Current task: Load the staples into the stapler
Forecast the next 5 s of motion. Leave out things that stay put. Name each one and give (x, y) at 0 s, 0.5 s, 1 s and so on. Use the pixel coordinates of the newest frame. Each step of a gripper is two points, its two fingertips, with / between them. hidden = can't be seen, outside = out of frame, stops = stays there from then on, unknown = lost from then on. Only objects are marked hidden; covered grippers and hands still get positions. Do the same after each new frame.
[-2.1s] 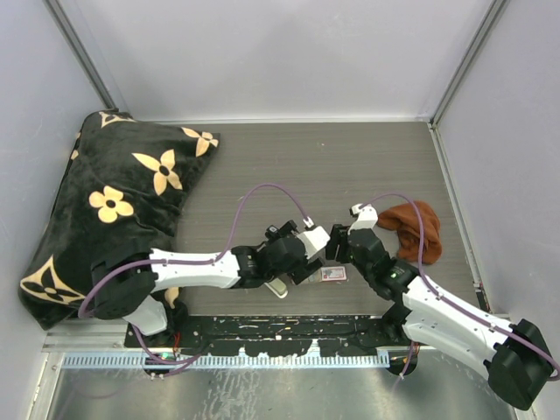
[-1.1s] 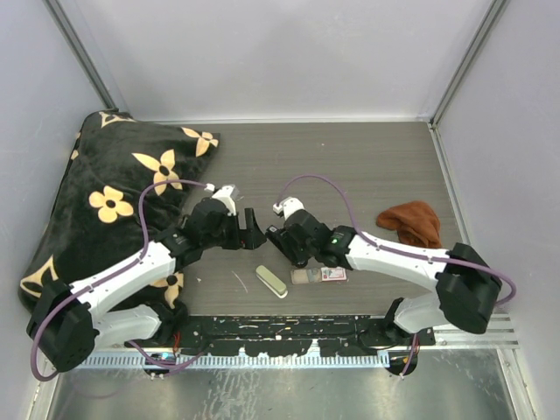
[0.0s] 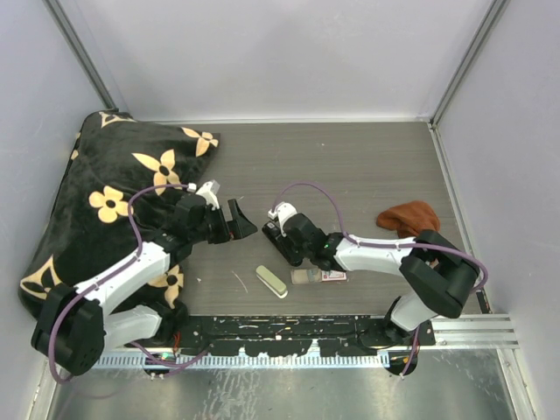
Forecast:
black stapler: (282, 243) (271, 245) (264, 248) stops
robot's left gripper: (233, 232)/(255, 227) (240, 234)/(261, 226) (252, 231)/(265, 225) (251, 231)/(261, 226) (252, 228)/(259, 224) (250, 229)/(258, 225) (250, 231)/(258, 227) (251, 231)/(257, 227) (249, 236)/(261, 230) (253, 237)/(260, 233) (254, 237)/(261, 233)
robot's right gripper: (284, 249)/(292, 243) (275, 251)/(281, 244) (268, 251)/(274, 245) (265, 253)/(271, 246) (263, 254)/(274, 243) (265, 247)/(282, 229) (257, 262)/(273, 244) (255, 255)/(262, 246) (255, 254)/(263, 244) (255, 254)/(263, 245) (256, 254)/(269, 238)

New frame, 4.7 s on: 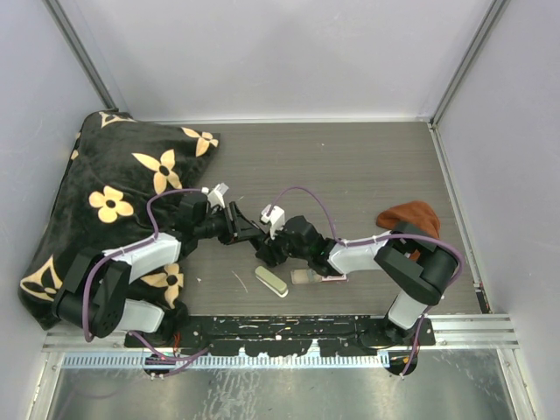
black stapler: (263, 246) (263, 246) (265, 239) (262, 240) (259, 244) (259, 239) (260, 230) (269, 216) (276, 206) stops
robot's left gripper: (254, 236)/(261, 233) (253, 236)/(259, 232) (254, 223)/(259, 220) (254, 230)/(256, 230) (254, 233)/(255, 234) (253, 229)/(255, 230) (250, 218)/(254, 216) (248, 210)/(255, 204) (265, 195)/(271, 190) (249, 207)/(269, 197) (228, 206)/(251, 201)
robot's right gripper: (256, 254)/(264, 244) (261, 241)/(281, 222) (280, 238)/(293, 223) (277, 265)/(277, 247) (268, 270)/(268, 261) (265, 267)/(267, 253) (275, 236)/(291, 224) (304, 220)/(330, 215) (306, 218)/(332, 212) (305, 220)/(332, 213) (305, 231)/(330, 224)

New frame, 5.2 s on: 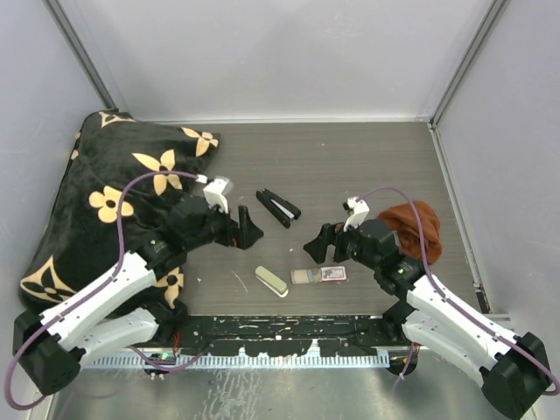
pale green stapler: (271, 282) (271, 282) (271, 282) hidden hidden (274, 278) (274, 278) (275, 278) (276, 277) (279, 270) (280, 267)
robot's left gripper: (238, 225)/(262, 232) (267, 266)/(284, 295) (276, 264)/(284, 295) (279, 271)/(284, 293) (282, 275)/(284, 283) (282, 268)/(285, 278) (282, 268)/(285, 277) (282, 268)/(285, 278) (281, 270)/(283, 280) (278, 244)/(294, 275) (256, 232)/(287, 246)
robot's right gripper: (305, 246)/(328, 240) (307, 252)/(329, 247) (307, 253)/(329, 248) (307, 253)/(329, 248) (307, 253)/(329, 248) (298, 263)/(315, 264) (293, 268)/(301, 272) (284, 280)/(290, 283) (280, 282)/(281, 282) (280, 271)/(282, 271) (287, 263)/(288, 263)

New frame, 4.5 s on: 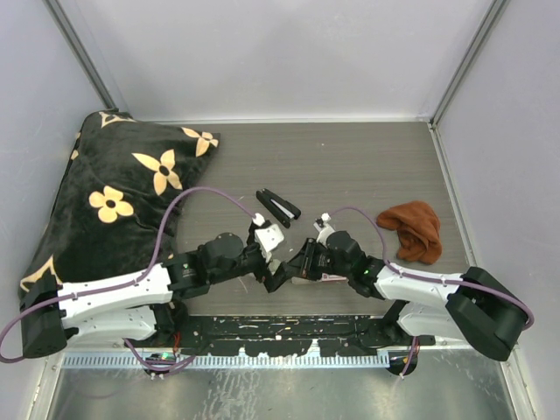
pale green stapler: (279, 270) (280, 266) (280, 263) (280, 262) (278, 259) (276, 255) (270, 255) (271, 257) (270, 258) (268, 257) (263, 255)
robot's left gripper: (278, 241)/(296, 271) (254, 234)/(285, 247) (260, 244)/(289, 253) (258, 252)/(287, 260) (247, 247)/(275, 252) (234, 246)/(261, 245) (220, 252)/(248, 250) (230, 242)/(256, 241) (236, 253)/(251, 250) (243, 249)/(249, 248) (239, 243)/(245, 243)
robot's right gripper: (281, 270)/(282, 271) (287, 262)/(289, 263) (289, 262)/(291, 263) (290, 262)/(292, 263) (292, 261)/(293, 262) (294, 259)/(296, 259) (294, 261)/(296, 262) (293, 263)/(295, 263) (293, 263)/(295, 264) (293, 263)/(295, 264) (293, 256)/(305, 260)

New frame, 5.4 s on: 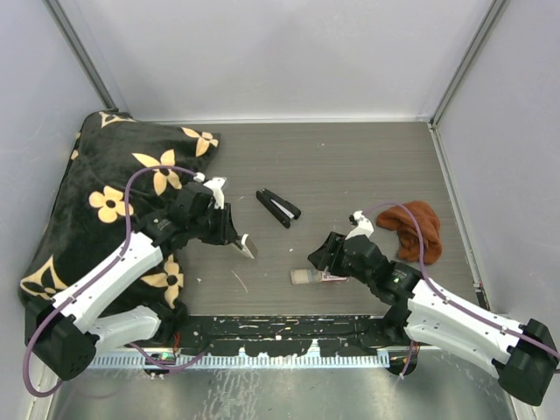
pale green stapler: (243, 246) (246, 264) (244, 266) (248, 262) (254, 256) (258, 251) (260, 246) (259, 245) (250, 250) (245, 255) (245, 257)
robot's left gripper: (229, 235)/(236, 236) (236, 247)/(242, 251) (237, 248)/(243, 253) (235, 247)/(242, 251) (230, 235)/(237, 240) (235, 239)/(242, 244) (237, 237)/(243, 242) (234, 236)/(241, 240) (228, 241)/(235, 245) (229, 242)/(235, 246) (230, 245)/(237, 249)
robot's right gripper: (309, 257)/(324, 260) (280, 252)/(285, 252) (254, 258)/(256, 258) (248, 264)/(251, 265) (258, 275)/(261, 276) (263, 277)/(266, 277) (266, 271)/(269, 271) (264, 269)/(267, 269) (244, 267)/(247, 267) (243, 267)/(251, 267) (251, 264)/(260, 264)

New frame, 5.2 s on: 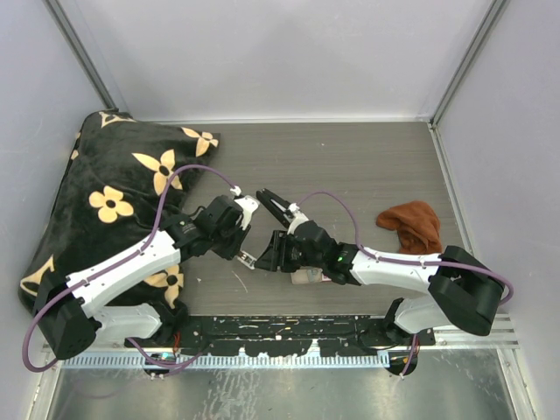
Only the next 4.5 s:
pale green stapler: (245, 258) (246, 258) (247, 258) (245, 257) (242, 256) (240, 255) (236, 253) stops
robot's left gripper: (231, 245)/(237, 250) (231, 245)/(237, 250) (227, 242)/(233, 246) (222, 237)/(229, 241) stops
robot's right gripper: (255, 264)/(266, 265) (252, 263)/(264, 263) (261, 268)/(272, 268) (257, 266)/(268, 266) (257, 264)/(267, 264) (257, 269)/(267, 268) (261, 269)/(271, 268) (298, 261)/(310, 259) (328, 261)/(336, 261) (324, 267)/(329, 267)

